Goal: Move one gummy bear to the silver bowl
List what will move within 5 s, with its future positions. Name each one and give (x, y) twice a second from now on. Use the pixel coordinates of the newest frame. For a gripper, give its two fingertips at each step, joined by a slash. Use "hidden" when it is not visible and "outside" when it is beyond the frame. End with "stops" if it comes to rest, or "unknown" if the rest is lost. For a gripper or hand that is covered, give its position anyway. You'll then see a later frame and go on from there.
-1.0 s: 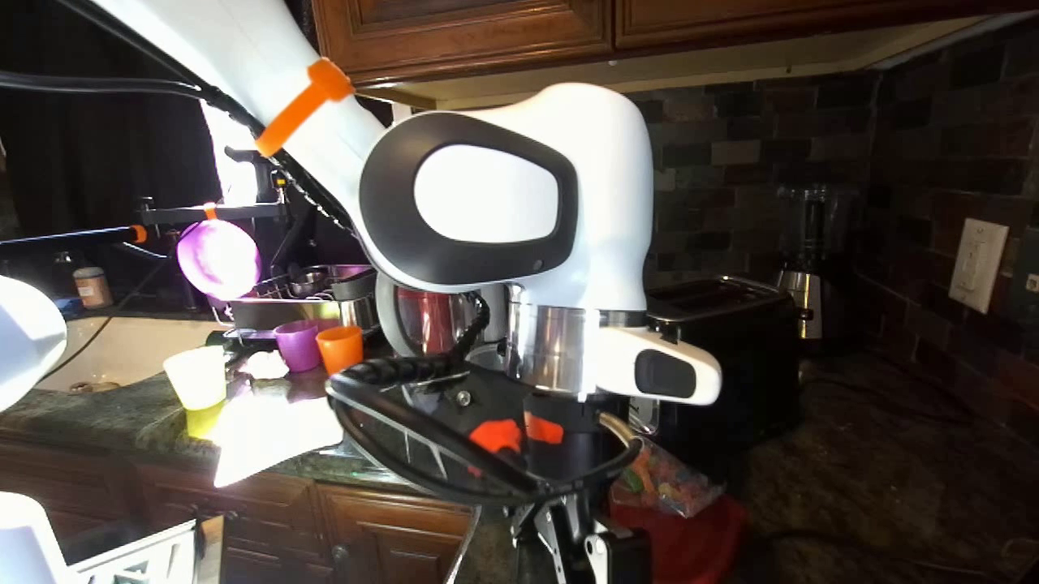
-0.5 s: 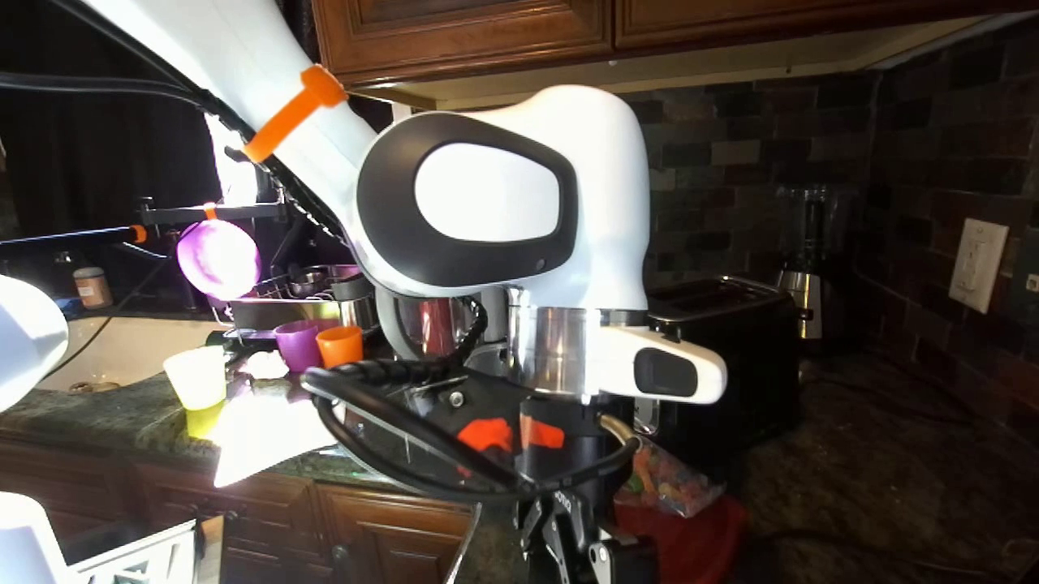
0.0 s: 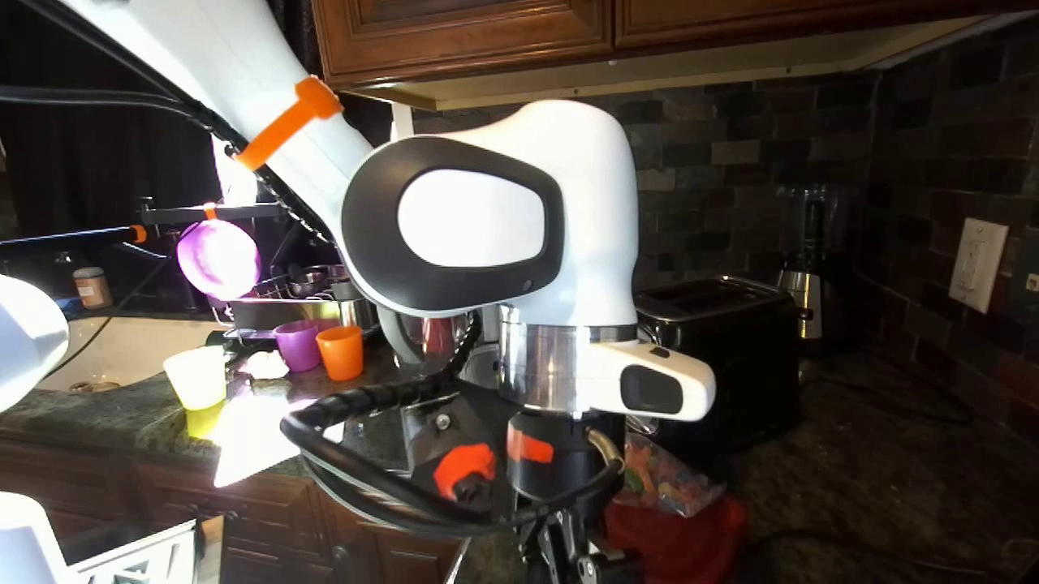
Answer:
gripper: outside outside outside outside outside outside outside outside/(521, 509) (543, 568)/(513, 480) (529, 571)/(528, 465) (527, 572)/(534, 463)

